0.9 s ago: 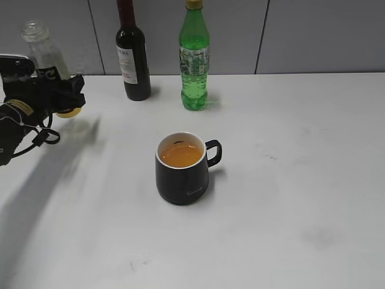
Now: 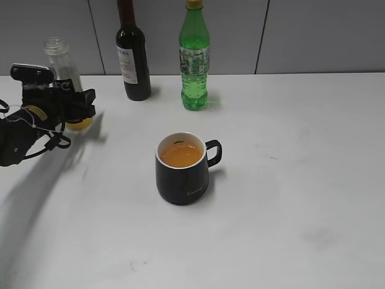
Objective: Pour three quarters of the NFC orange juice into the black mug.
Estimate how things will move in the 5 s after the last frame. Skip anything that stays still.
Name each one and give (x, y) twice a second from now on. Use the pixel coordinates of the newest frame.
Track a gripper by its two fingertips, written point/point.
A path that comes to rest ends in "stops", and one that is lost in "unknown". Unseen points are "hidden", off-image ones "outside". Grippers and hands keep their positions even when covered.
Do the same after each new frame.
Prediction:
robot's left gripper: (72, 87)/(94, 93) (68, 86)/(95, 93) (65, 94)/(94, 101) (50, 110)/(82, 115) (24, 102)/(59, 109) outside/(2, 128) outside outside stops

